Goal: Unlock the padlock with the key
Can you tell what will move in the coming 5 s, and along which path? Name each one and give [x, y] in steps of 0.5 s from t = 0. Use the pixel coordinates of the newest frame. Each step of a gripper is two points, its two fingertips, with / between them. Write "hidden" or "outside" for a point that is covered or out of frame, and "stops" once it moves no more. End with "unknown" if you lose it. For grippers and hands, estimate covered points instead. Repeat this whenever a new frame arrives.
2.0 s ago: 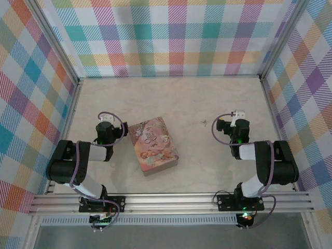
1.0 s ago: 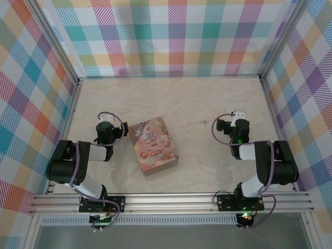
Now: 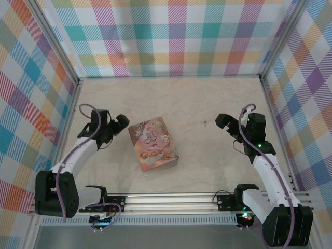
pink illustrated tin box: [154, 146] [160, 144] [171, 139] [169, 136] [169, 131] [170, 129] [173, 126] [176, 125] [176, 124] [173, 121] [171, 120]
small blue padlock: hidden hidden hidden hidden hidden [177, 144] [179, 141] [179, 141] [176, 140] [172, 138] [170, 136]
robot's left gripper: [113, 133]/[126, 122] [137, 134]/[150, 124] [159, 118]/[172, 110] [163, 113]/[177, 106] [132, 126]/[148, 119] [141, 136]/[154, 128] [147, 127]/[160, 119] [151, 119]/[165, 112] [149, 122]/[163, 115] [148, 117]/[162, 109] [141, 115]/[155, 107]
robot's right gripper: [218, 117]/[231, 125] [203, 135]/[215, 142] [189, 148]/[200, 153] [167, 156]/[180, 160] [154, 148]/[168, 149] [184, 123]/[199, 126] [182, 117]/[195, 120] [185, 127]/[198, 130] [192, 126]/[207, 130] [184, 128]/[196, 130] [185, 125]/[198, 128]

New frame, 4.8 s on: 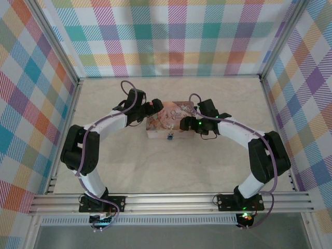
small silver key: hidden hidden [204, 122] [204, 122] [205, 123] [205, 121] [201, 120] [194, 121] [188, 121] [187, 122] [186, 123]
robot's left gripper: [146, 114]/[160, 106] [134, 115]/[149, 106] [152, 130]/[168, 127] [153, 132]/[170, 129] [153, 133]/[169, 131] [153, 133]/[169, 131] [154, 131]/[171, 128] [172, 117]/[178, 116] [179, 121]/[184, 121] [181, 122]/[185, 122] [185, 124]/[185, 124]
robot's right gripper: [182, 126]/[195, 129] [195, 119]/[210, 122] [202, 117]/[209, 119] [203, 120]/[208, 121] [205, 121]/[208, 121] [206, 122]/[206, 122] [209, 109]/[210, 110] [196, 117]/[196, 117] [191, 119]/[191, 119] stops

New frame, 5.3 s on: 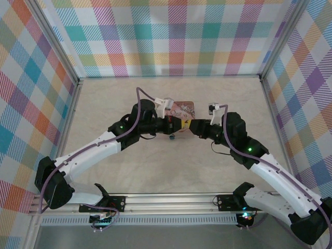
small silver key: [185, 124] [178, 131] [180, 133] [181, 134] [183, 135] [184, 137] [184, 135] [185, 128] [182, 123] [182, 120] [183, 120]
robot's left gripper: [184, 124]/[184, 124] [177, 130]/[177, 130] [175, 133]/[175, 133] [179, 135]/[179, 136] [181, 136]/[181, 136] [181, 136]/[181, 136] [176, 132]/[182, 134] [166, 123]/[175, 122] [176, 114]/[180, 113] [179, 116]/[182, 116] [182, 118]/[183, 118]
robot's right gripper: [189, 121]/[193, 121] [195, 124]/[205, 125] [194, 128]/[202, 130] [187, 130]/[189, 130] [185, 133]/[187, 132] [185, 135]/[185, 135] [187, 135]/[187, 135] [191, 126]/[191, 126] [183, 125]/[183, 125] [184, 121]/[184, 121] [185, 121]/[185, 121]

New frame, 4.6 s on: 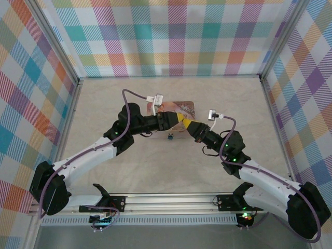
small silver key: [183, 119] [183, 120] [183, 122] [183, 123] [183, 125] [183, 126] [184, 126] [184, 127] [185, 128] [191, 132] [200, 130]
robot's left gripper: [180, 117]/[183, 117] [182, 118]/[182, 118] [181, 121]/[181, 121] [181, 125]/[181, 125] [182, 125]/[182, 125] [182, 125]/[182, 125] [182, 125]/[182, 125] [182, 125]/[182, 125] [176, 123]/[182, 123] [157, 123]/[169, 121] [139, 124]/[156, 118]
robot's right gripper: [184, 121]/[184, 121] [186, 121]/[186, 121] [192, 127]/[194, 126] [187, 131]/[189, 130] [185, 128]/[186, 126] [184, 127]/[184, 126] [185, 127]/[185, 127] [186, 127]/[186, 127] [187, 129]/[187, 129] [194, 132]/[194, 132] [202, 131]/[202, 131]

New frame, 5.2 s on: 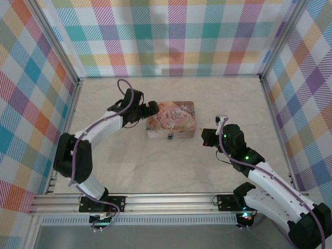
small blue padlock: [170, 136] [172, 136] [174, 139] [174, 139] [174, 139] [174, 139] [175, 137] [178, 135] [174, 134] [173, 134] [171, 134]
robot's left gripper: [139, 115]/[155, 109] [149, 106]/[161, 98] [156, 106]/[168, 100] [147, 111]/[161, 104] [154, 138]/[169, 137] [165, 138]/[178, 140] [170, 140]/[183, 143] [178, 137]/[189, 141] [171, 137]/[184, 141] [168, 137]/[182, 142] [171, 137]/[182, 141]
robot's right gripper: [203, 130]/[203, 130] [204, 130]/[204, 130] [204, 131]/[204, 131] [208, 125]/[209, 125] [208, 104]/[208, 104] [203, 103]/[204, 103] [202, 105]/[203, 105] [201, 107]/[201, 107] [199, 108]/[200, 108] [195, 111]/[195, 111] [194, 113]/[194, 113]

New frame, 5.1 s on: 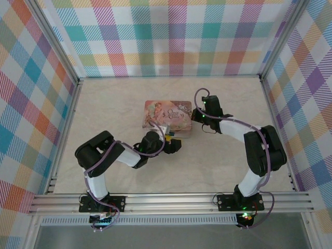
small blue padlock: [171, 134] [169, 131] [165, 131] [162, 131] [163, 131] [162, 129] stops
robot's left gripper: [171, 137]/[181, 140] [168, 135]/[176, 136] [165, 135]/[173, 136] [161, 134]/[171, 134] [160, 132]/[171, 132] [165, 131]/[175, 132] [163, 133]/[172, 134] [166, 131]/[174, 132] [164, 131]/[170, 130] [163, 132]/[167, 131] [163, 132]/[165, 132]
robot's right gripper: [193, 114]/[193, 114] [192, 114]/[193, 114] [192, 116]/[192, 116] [192, 115]/[192, 115] [191, 116]/[191, 116] [188, 117]/[189, 117] stops

